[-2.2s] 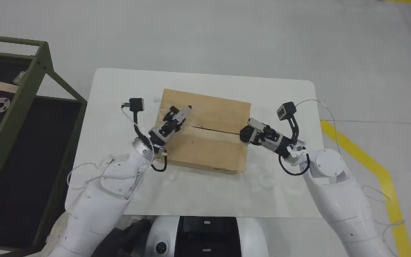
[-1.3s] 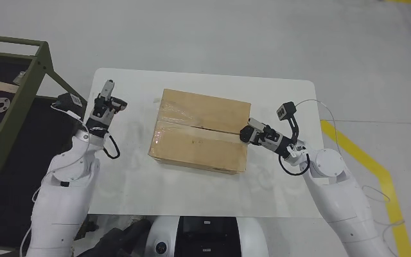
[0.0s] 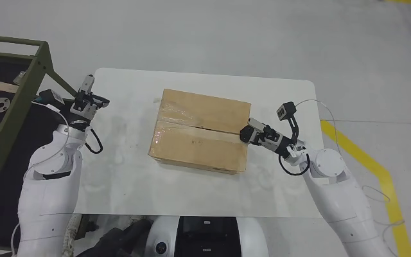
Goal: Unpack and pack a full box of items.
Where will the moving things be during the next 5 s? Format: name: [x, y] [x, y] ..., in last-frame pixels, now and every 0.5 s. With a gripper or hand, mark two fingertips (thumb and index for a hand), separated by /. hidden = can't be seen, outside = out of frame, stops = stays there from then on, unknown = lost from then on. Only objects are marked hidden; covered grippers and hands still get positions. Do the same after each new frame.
robot's right gripper: [250, 120]/[241, 133] [250, 118]/[242, 130] [232, 108]/[227, 126] [199, 99]/[201, 123] [183, 97]/[191, 122] [169, 96]/[181, 121] [135, 94]/[158, 119] [132, 96]/[156, 119] [136, 96]/[159, 120] [151, 98]/[171, 123] [168, 102]/[185, 127]

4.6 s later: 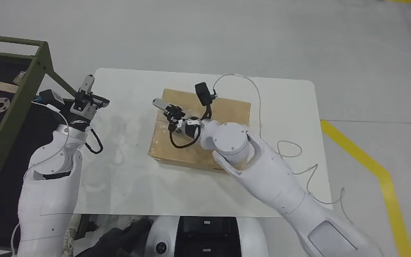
clear tape strip: [177, 119] [177, 119] [177, 119] [177, 119] [177, 119] [177, 119] [177, 119] [177, 119] [177, 119] [176, 117] [173, 108]
robot's right gripper: [154, 99]/[174, 124] [170, 102]/[187, 127] [168, 98]/[185, 121] [140, 96]/[169, 114] [149, 92]/[184, 97] [148, 106]/[181, 101] [152, 115]/[184, 97] [163, 117]/[184, 98] [172, 112]/[184, 101] [176, 111]/[183, 104] [177, 107]/[177, 106]

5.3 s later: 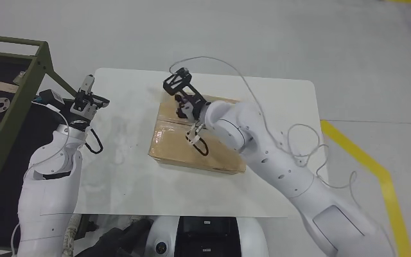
clear tape strip: [168, 98] [184, 91] [191, 93] [203, 99] [218, 106] [225, 109] [223, 105] [225, 104] [229, 104] [234, 103] [228, 112]
robot's right gripper: [175, 102]/[175, 102] [189, 100]/[189, 100] [193, 101]/[193, 101] [212, 108]/[214, 107] [218, 120]/[245, 123] [218, 106]/[245, 111] [210, 102]/[240, 106] [212, 99]/[232, 103] [220, 101]/[227, 102] [231, 97]/[231, 97] [235, 110]/[238, 109]

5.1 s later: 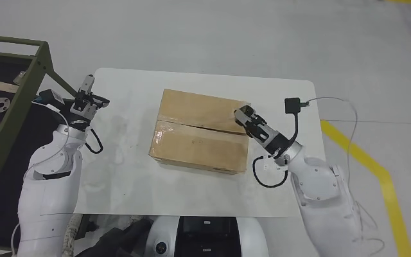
clear tape strip: [226, 114] [219, 121] [209, 125] [206, 127] stops
robot's right gripper: [233, 111]/[237, 110] [241, 114]/[244, 114] [249, 120]/[250, 122] [252, 123]/[254, 130] [249, 119]/[254, 130] [245, 115]/[249, 127] [241, 122]/[246, 130] [243, 125]/[246, 129] [244, 130]/[246, 132] [245, 120]/[245, 121] [244, 115]/[244, 115]

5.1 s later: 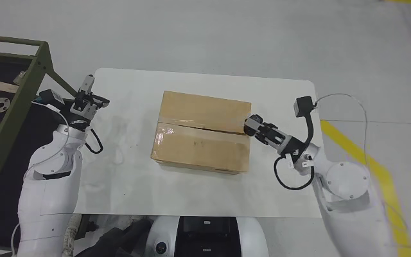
clear tape strip: [204, 125] [205, 129] [206, 130] [207, 131] stops
robot's right gripper: [244, 119]/[244, 119] [250, 128]/[250, 128] [249, 133]/[249, 133] [251, 133]/[252, 134] [254, 132]/[257, 137] [270, 129]/[270, 129] [242, 123]/[242, 123] [225, 124]/[225, 124] [227, 130]/[227, 130] [236, 130]/[236, 131] [247, 129]/[247, 129]

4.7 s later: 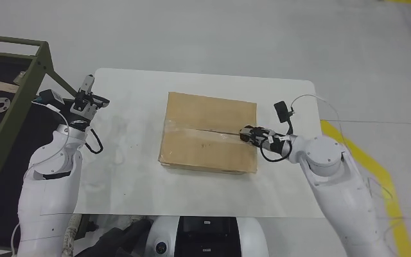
robot's right gripper: [241, 131]/[241, 131] [247, 130]/[247, 130] [239, 125]/[239, 125] [210, 119]/[210, 119] [180, 126]/[180, 126] [167, 127]/[168, 127] [162, 128]/[162, 128] [168, 128]/[169, 128] [189, 129]/[189, 129] [210, 128]/[210, 128] [230, 129]/[230, 129]

